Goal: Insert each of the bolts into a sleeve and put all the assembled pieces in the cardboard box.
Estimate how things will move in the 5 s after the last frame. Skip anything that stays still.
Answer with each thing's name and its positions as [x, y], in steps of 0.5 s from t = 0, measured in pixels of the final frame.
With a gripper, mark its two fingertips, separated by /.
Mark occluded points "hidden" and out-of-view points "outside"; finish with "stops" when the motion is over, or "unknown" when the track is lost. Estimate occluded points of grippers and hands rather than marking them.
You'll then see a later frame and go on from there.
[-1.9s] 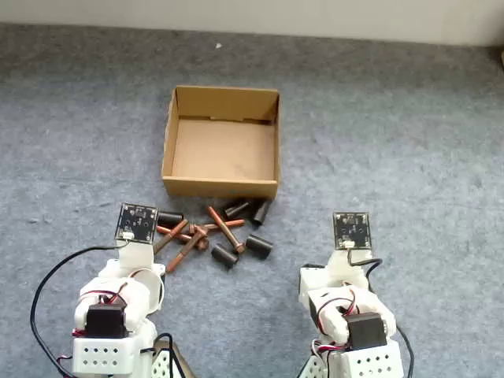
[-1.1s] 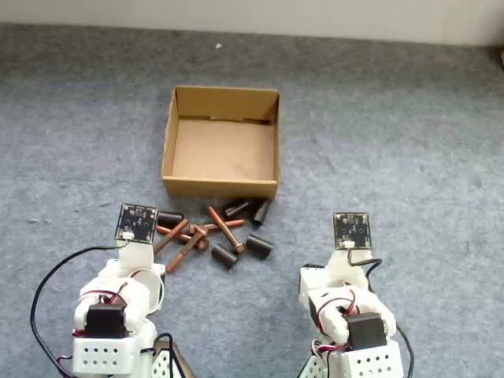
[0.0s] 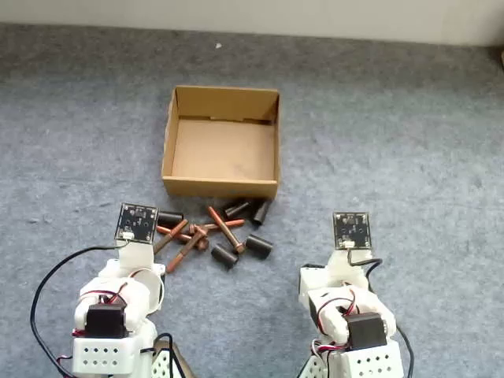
left gripper: [135, 272]/[143, 274] [134, 272]/[142, 274] [130, 271]/[138, 272] [125, 270]/[133, 271] [123, 269]/[131, 270] [123, 269]/[131, 270] [123, 269]/[131, 270] [127, 262]/[136, 264] [131, 255]/[141, 258] [146, 244]/[159, 251] [175, 231]/[191, 245]
right gripper: [328, 279]/[336, 277] [325, 276]/[334, 273] [310, 264]/[323, 258] [296, 252]/[313, 242] [281, 247]/[299, 234] [265, 250]/[283, 235] [251, 253]/[268, 236] [274, 255]/[290, 242] [296, 257]/[312, 248] [316, 257]/[331, 251] [322, 253]/[338, 248]

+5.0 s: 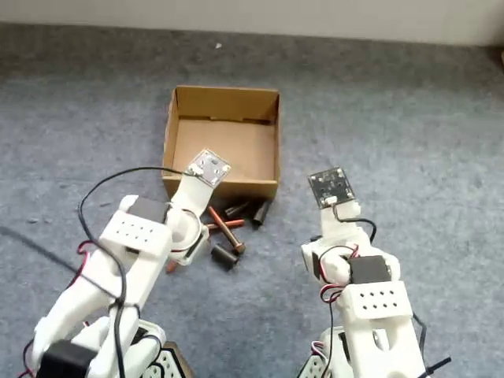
copper bolt: hidden hidden hidden [187, 206] [194, 214] [201, 222] [203, 225] hidden hidden hidden hidden
copper bolt: [216, 226] [217, 225] [224, 220] [224, 220] [224, 219] [224, 218] [224, 218] stops
left gripper: [175, 232]/[191, 245] [184, 227]/[194, 240] [195, 223]/[201, 230] [184, 209]/[193, 216] [181, 211]/[194, 221] [178, 213]/[195, 226] [182, 222]/[200, 236] [197, 228]/[212, 243] [204, 226]/[214, 237] [199, 221]/[211, 232] [207, 212]/[219, 225]
right gripper: [322, 253]/[338, 248] [322, 253]/[338, 248] [322, 254]/[338, 249] [322, 255]/[338, 251] [319, 248]/[335, 244] [316, 241]/[331, 238] stops

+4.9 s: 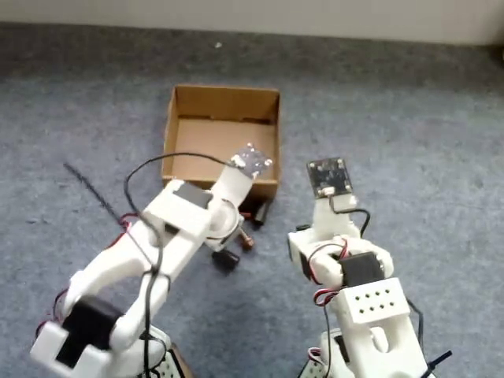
copper bolt: hidden hidden hidden [180, 186] [164, 173] [184, 171] [213, 181] [222, 191] [225, 197] [224, 198] [238, 208]
black sleeve: hidden hidden hidden [265, 209] [243, 215] [224, 216] hidden [220, 215] [220, 216] [220, 216] [237, 218]
left gripper: [205, 213]/[218, 226] [215, 212]/[221, 220] [203, 219]/[210, 226] [185, 186]/[202, 188] [156, 157]/[181, 156] [174, 154]/[201, 154] [204, 162]/[232, 166] [215, 173]/[242, 178] [219, 179]/[245, 186] [217, 182]/[243, 189] [186, 180]/[219, 187]
right gripper: [314, 240]/[330, 237] [314, 240]/[330, 237] [314, 240]/[330, 237] [269, 217]/[291, 211] [230, 214]/[250, 203] [212, 217]/[229, 201] [206, 224]/[222, 205] [209, 222]/[227, 206] [211, 221]/[229, 206] [211, 221]/[229, 206] [226, 217]/[246, 205]

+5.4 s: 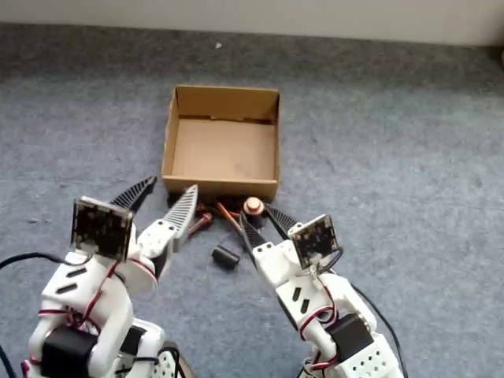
copper bolt: [252, 218] [262, 203] [253, 178] [239, 154] [240, 149] stops
black sleeve: [254, 220] [263, 206] hidden hidden hidden [244, 167] stops
left gripper: [156, 177]/[196, 185] [95, 224]/[132, 222] [90, 244]/[124, 239] [99, 255]/[128, 250] [99, 255]/[128, 250] [99, 255]/[128, 250] [99, 255]/[128, 250] [102, 254]/[131, 249] [118, 242]/[148, 243] [151, 222]/[177, 233] [178, 222]/[197, 237]
right gripper: [240, 213]/[264, 204] [248, 197]/[273, 192] [241, 168]/[263, 165] [231, 140]/[250, 138] [241, 171]/[265, 168] [250, 206]/[274, 204] [253, 209]/[272, 209] [269, 206]/[287, 207] [314, 217]/[331, 220] [330, 220]/[347, 226] [335, 219]/[351, 225]

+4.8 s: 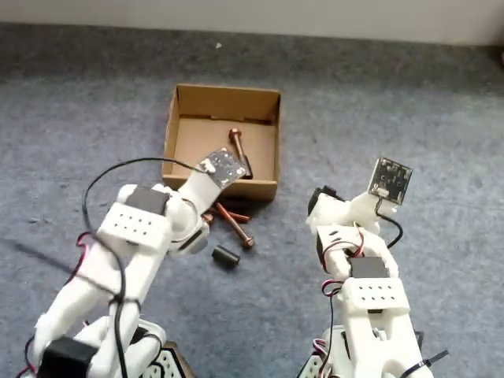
copper bolt: [189, 232] [189, 232] hidden hidden hidden [185, 175] [203, 185] [206, 189] [213, 194] [223, 200] [245, 208]
black sleeve: hidden hidden hidden hidden hidden [208, 235] [210, 233] [215, 228] [221, 223] [229, 218] [245, 209]
left gripper: [175, 220]/[195, 236] [183, 224]/[198, 237] [190, 223]/[198, 231] [179, 198]/[193, 203] [167, 173]/[188, 176] [173, 162]/[198, 163] [192, 169]/[216, 173] [192, 174]/[218, 178] [197, 183]/[231, 197] [183, 193]/[222, 210] [113, 211]/[147, 215]
right gripper: [335, 219]/[351, 225] [335, 219]/[351, 225] [335, 219]/[351, 225] [284, 225]/[301, 223] [232, 232]/[250, 221] [194, 238]/[212, 220] [198, 238]/[215, 214] [206, 231]/[221, 208] [210, 226]/[228, 207] [218, 219]/[237, 205] [233, 202]/[255, 194]

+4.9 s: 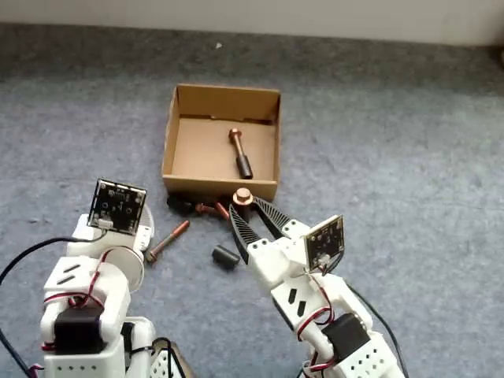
copper bolt: [243, 210] [253, 198] [255, 160] [258, 140] hidden [261, 146] stops
black sleeve: [243, 212] [254, 200] [255, 162] hidden hidden [261, 152] stops
left gripper: [113, 203]/[147, 206] [114, 244]/[146, 251] [115, 261]/[145, 269] stops
right gripper: [231, 205]/[253, 197] [240, 192]/[262, 184] [242, 154]/[264, 149] [247, 133]/[267, 129] [249, 161]/[271, 155] [230, 228]/[253, 215] [219, 263]/[238, 245] [220, 263]/[236, 246] [222, 260]/[236, 244] [227, 267]/[240, 253] [232, 278]/[245, 263]

